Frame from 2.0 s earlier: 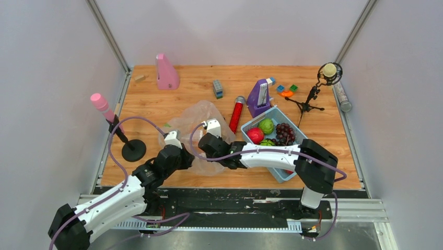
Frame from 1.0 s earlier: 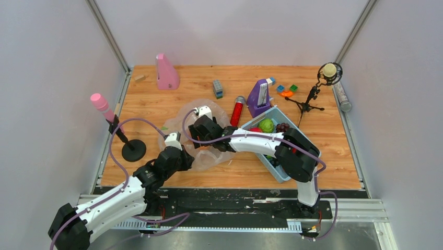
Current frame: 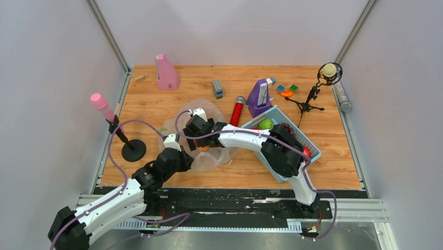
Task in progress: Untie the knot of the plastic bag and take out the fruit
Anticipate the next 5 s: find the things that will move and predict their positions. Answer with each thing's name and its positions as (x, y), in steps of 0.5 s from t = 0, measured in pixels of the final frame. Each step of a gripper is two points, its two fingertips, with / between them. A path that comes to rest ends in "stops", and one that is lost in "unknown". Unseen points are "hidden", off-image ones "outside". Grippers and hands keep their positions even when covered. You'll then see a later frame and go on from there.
orange: (203, 144) (204, 143) (201, 135) (235, 123) (270, 126) (273, 131) (273, 133) (273, 133) hidden (274, 132) (274, 132)
robot's left gripper: (193, 158)/(193, 158) (192, 158)/(192, 158) (192, 159)/(192, 159) (190, 160)/(190, 160) (189, 160)/(189, 160) (189, 159)/(189, 159) (188, 156)/(188, 156) (185, 150)/(189, 149) (183, 149)/(191, 148) (187, 146)/(189, 146) (189, 148)/(189, 148)
robot's right gripper: (193, 145)/(210, 138) (195, 144)/(211, 137) (189, 134)/(206, 128) (226, 122)/(243, 119) (261, 121)/(279, 124) (264, 127)/(283, 130) (265, 122)/(287, 126) (247, 125)/(268, 125) (219, 128)/(237, 123) (196, 138)/(201, 135) (200, 134)/(203, 133)

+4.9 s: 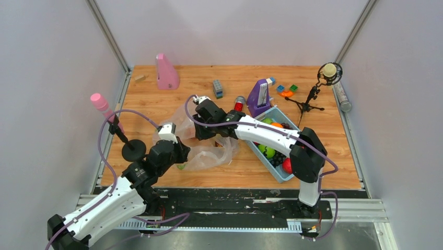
dark red apple: (221, 141) (221, 138) (223, 138) (224, 139) (219, 141) (213, 137) (207, 128) (251, 125) (277, 149) (281, 161) (282, 162)
long yellow fruit: hidden (207, 128) (208, 130) (209, 131) hidden (217, 140) stops
robot's right gripper: (197, 135)/(201, 134) (213, 134)/(219, 133) (216, 143)/(232, 138) (217, 146)/(231, 142) (213, 147)/(228, 141) (204, 136)/(220, 130) (197, 128)/(211, 123) (244, 111)/(259, 112) (273, 144)/(288, 152) (277, 154)/(294, 166) (280, 136)/(301, 149)

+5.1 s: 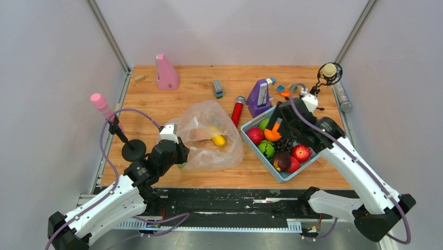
robot's left gripper: (187, 149)/(188, 149) (187, 150)/(188, 150) (188, 153)/(188, 153) (189, 155)/(189, 155) (189, 155)/(189, 155) (189, 155)/(189, 155) (190, 156)/(190, 156) (189, 157)/(189, 157) stops
robot's right gripper: (269, 125)/(292, 134) (198, 129)/(215, 124) (196, 141)/(208, 137) (201, 133)/(213, 131) (195, 134)/(210, 131) (192, 135)/(209, 131) (188, 132)/(205, 126) (187, 134)/(202, 127) (188, 134)/(200, 129) (195, 137)/(207, 132) (196, 138)/(208, 133)

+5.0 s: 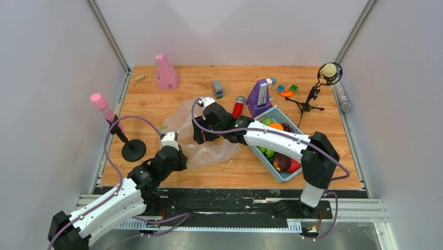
peach: (205, 134) (214, 114) hidden (295, 139) (299, 147) (296, 150) (296, 151) (296, 151) (296, 151) hidden hidden
robot's left gripper: (187, 158)/(187, 158) (186, 157)/(186, 157) (186, 155)/(186, 155) (186, 154)/(186, 154) (186, 154)/(186, 154) (183, 149)/(188, 148) (185, 144)/(194, 144) (188, 138)/(204, 137) (189, 140)/(206, 135) (197, 134)/(213, 127) (202, 133)/(216, 127)
robot's right gripper: (195, 138)/(207, 133) (204, 119)/(217, 116) (263, 122)/(276, 126) (290, 134)/(302, 144) (292, 138)/(306, 154) (293, 129)/(310, 145) (235, 123)/(255, 124) (216, 125)/(234, 123) (221, 130)/(228, 129) (222, 133)/(226, 133) (221, 132)/(224, 131)

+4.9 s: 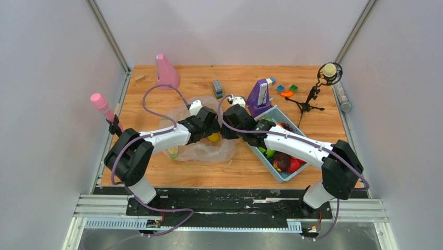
translucent plastic bag: (198, 131) (198, 131) (197, 124) (193, 120) (200, 129) stops
long yellow fruit: (210, 133) (209, 133) (206, 129) (202, 130) (195, 141) (196, 135) (200, 132) (211, 128) (258, 114) (260, 124) (259, 123)
robot's left gripper: (201, 133)/(216, 127) (204, 133)/(213, 130) (201, 127)/(210, 125) (198, 132)/(207, 131) (194, 141)/(201, 144) (195, 133)/(202, 138) (201, 129)/(207, 135) (197, 125)/(209, 136) (183, 135)/(199, 141) (182, 138)/(197, 143) (182, 140)/(197, 145)
robot's right gripper: (221, 132)/(224, 132) (221, 132)/(224, 132) (224, 130)/(227, 130) (223, 119)/(225, 119) (217, 112)/(234, 110) (207, 113)/(220, 109) (192, 127)/(204, 126) (201, 125)/(208, 125) (257, 110)/(264, 115) (256, 118)/(264, 123) (257, 116)/(268, 125)

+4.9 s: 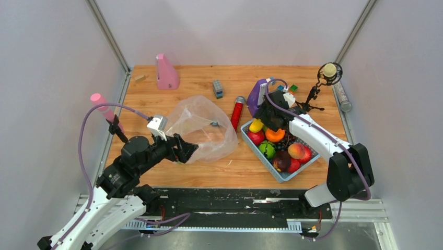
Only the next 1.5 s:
robot's left gripper: (182, 140)/(197, 145) (182, 141)/(198, 145) (171, 140)/(189, 142) (155, 140)/(175, 142)
robot's right gripper: (256, 116)/(267, 124) (262, 112)/(274, 121) (255, 112)/(269, 117) (270, 114)/(289, 119)

